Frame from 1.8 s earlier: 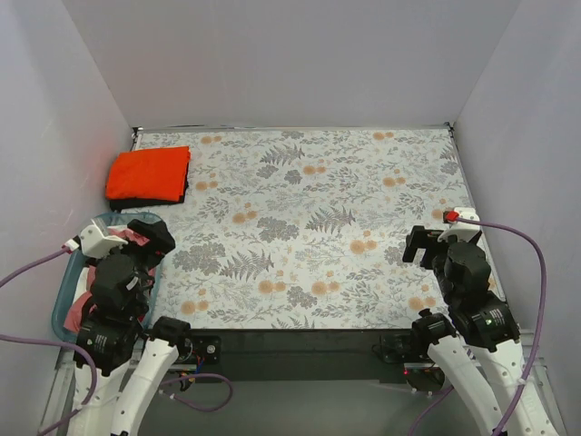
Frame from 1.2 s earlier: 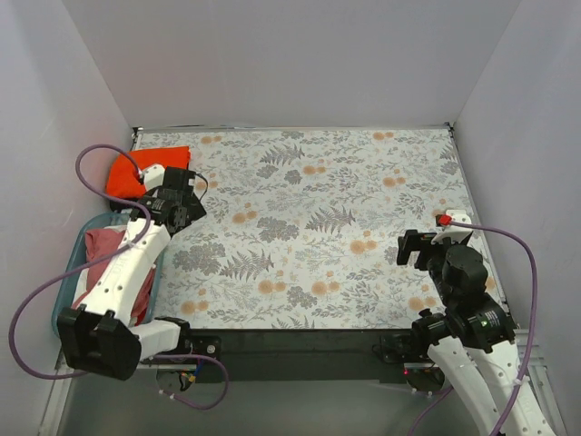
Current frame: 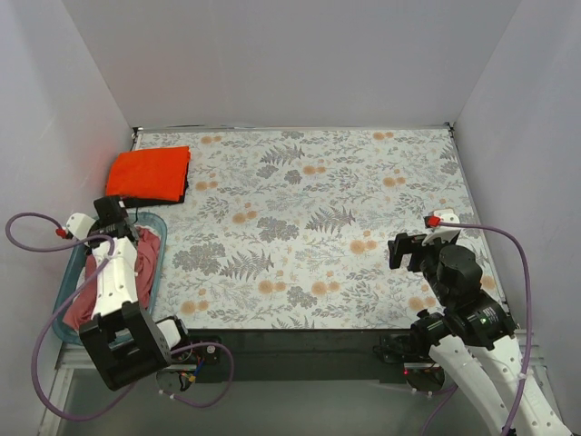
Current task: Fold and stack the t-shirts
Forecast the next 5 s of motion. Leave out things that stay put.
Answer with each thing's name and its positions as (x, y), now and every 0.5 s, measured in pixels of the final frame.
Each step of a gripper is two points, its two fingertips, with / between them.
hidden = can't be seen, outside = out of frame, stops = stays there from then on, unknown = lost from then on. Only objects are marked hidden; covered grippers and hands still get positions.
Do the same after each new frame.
dusty pink t-shirt: (111, 277) (139, 239) (211, 207) (283, 202) (300, 215) (298, 214) (297, 211) (296, 198) (295, 185) (325, 212) (338, 223)
robot's left gripper: (117, 258)/(118, 255) (122, 190)/(124, 186) (206, 161)/(209, 159) (312, 203)/(337, 208) (233, 213)/(255, 204) (202, 240)/(222, 230) (199, 237)/(217, 226) (195, 235)/(214, 224) (194, 233)/(212, 222) (208, 236)/(226, 227) (210, 237)/(228, 228)
robot's right gripper: (390, 241)/(422, 236) (388, 241)/(420, 236) (388, 242)/(420, 236) (385, 240)/(417, 234) (345, 249)/(365, 239) (291, 259)/(307, 245) (263, 258)/(277, 243) (260, 231)/(260, 231) (355, 162)/(355, 162) (356, 227)/(374, 225) (286, 238)/(300, 231)

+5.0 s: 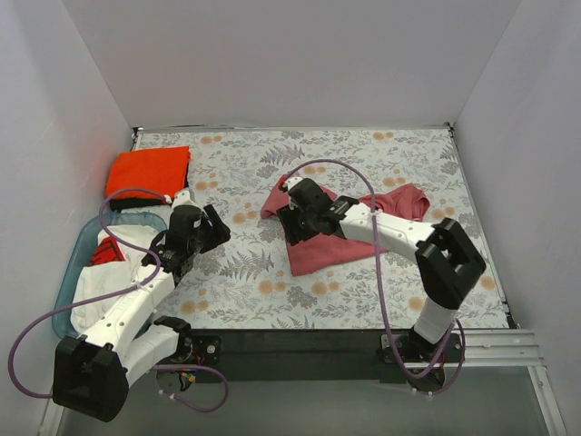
dusty pink t-shirt: (338, 223) (338, 223) (339, 222) (340, 221) (344, 221) (346, 229) (349, 236) (350, 238) (348, 237) (324, 216) (297, 190)
robot's left gripper: (210, 237)/(228, 228) (210, 237)/(228, 228) (210, 237)/(228, 228) (210, 237)/(229, 228) (211, 239)/(229, 230) (233, 240)/(252, 231) (253, 227)/(272, 221) (258, 216)/(277, 210) (264, 210)/(280, 206) (242, 189)/(245, 188) (200, 161)/(203, 159)
robot's right gripper: (288, 238)/(303, 231) (278, 237)/(290, 230) (284, 234)/(285, 234) (299, 229)/(299, 229) (384, 268)/(384, 268) (392, 272)/(412, 275) (368, 241)/(390, 242) (378, 229)/(393, 234) (374, 234)/(378, 235) (393, 220)/(393, 220) (416, 198)/(416, 198)

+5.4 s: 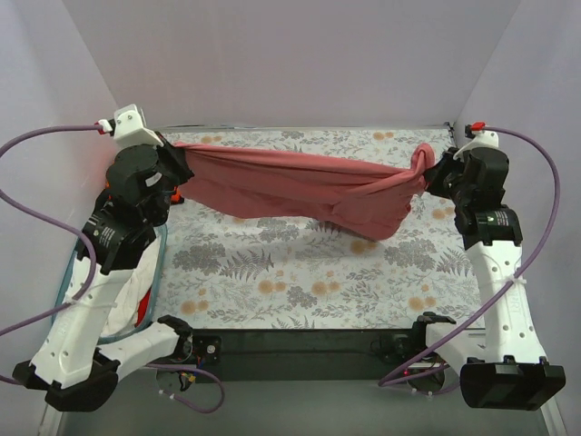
dusty pink t-shirt: (304, 186) (311, 205) stops
robot's left gripper: (179, 149)/(182, 148) (206, 168)/(209, 168) (208, 167)/(226, 161) (204, 193)/(216, 184) (213, 198)/(223, 188) (217, 196)/(225, 188) (217, 192)/(225, 184) (218, 192)/(226, 184) (219, 191)/(227, 183) (222, 185)/(231, 178) (223, 192)/(230, 185)
robot's right gripper: (428, 172)/(428, 172) (413, 179)/(413, 179) (399, 172)/(409, 176) (391, 195)/(403, 199) (387, 201)/(400, 205) stops

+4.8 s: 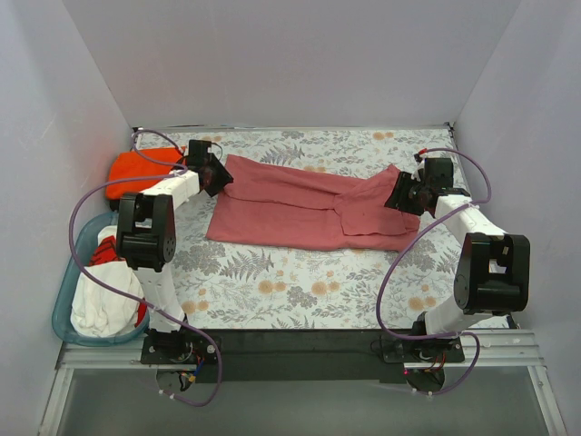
robot's right gripper: (386, 204)/(398, 208) (386, 204)/(398, 208) (389, 212)/(401, 216) (401, 228)/(409, 234) (396, 225)/(401, 230) (402, 219)/(409, 224) (400, 218)/(407, 223) (397, 224)/(404, 228) (394, 223)/(400, 226) (394, 217)/(399, 220) (399, 221)/(408, 226)

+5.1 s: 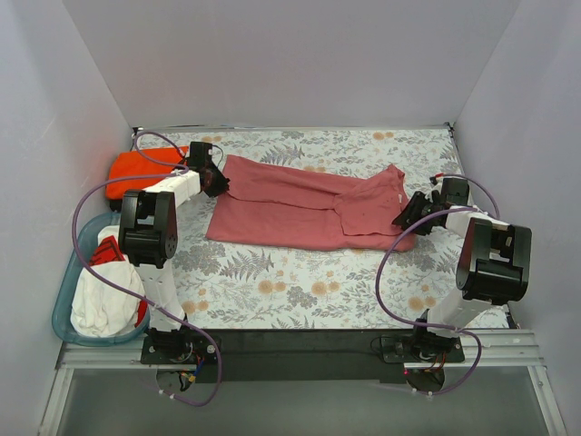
dusty pink t-shirt: (311, 207) (311, 207) (311, 207) (311, 207) (311, 207) (311, 207) (311, 207) (311, 207) (311, 207) (311, 203) (306, 180)
robot's left gripper: (226, 190)/(227, 188) (226, 190)/(227, 188) (227, 190)/(228, 189) (227, 190)/(229, 189) (227, 190)/(229, 189) (227, 190)/(229, 189) (227, 190)/(229, 189) (228, 190)/(229, 189) (228, 190)/(229, 189) (228, 190)/(229, 189) (216, 138)/(217, 136)
robot's right gripper: (394, 222)/(402, 227) (392, 220)/(397, 223) (391, 223)/(397, 227) (387, 205)/(393, 208) (403, 219)/(409, 223) (399, 224)/(405, 228) (395, 221)/(400, 225) (394, 222)/(397, 225) (399, 226)/(401, 227) (399, 224)/(399, 224) (424, 160)/(424, 160)

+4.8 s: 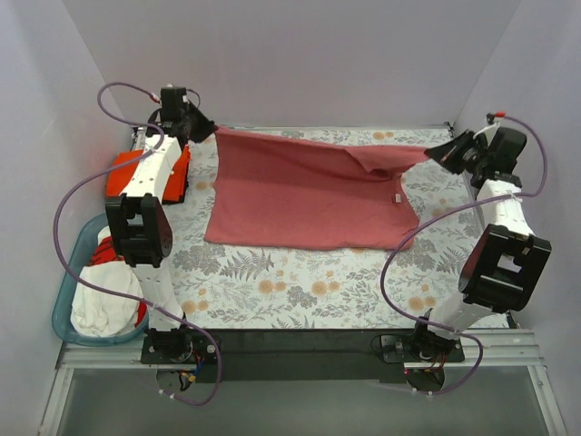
dusty pink t-shirt: (310, 193) (295, 151) (289, 195) (300, 227) (305, 222) (305, 207) stops
robot's left gripper: (214, 130)/(216, 128) (148, 77)/(150, 75) (86, 106)/(88, 104) (172, 109)/(174, 108) (219, 152)/(221, 151) (221, 150)/(223, 149) (214, 140)/(215, 139) (215, 156)/(216, 155) (214, 159)/(216, 157) (208, 161)/(217, 155) (208, 149)/(222, 142)
robot's right gripper: (427, 152)/(427, 152) (487, 112)/(487, 112) (570, 115)/(570, 115) (474, 99)/(474, 99) (412, 130)/(412, 130) (406, 146)/(406, 146) (399, 156)/(399, 156) (391, 177)/(391, 177) (389, 186)/(389, 186) (387, 183)/(396, 188) (368, 175)/(377, 177)

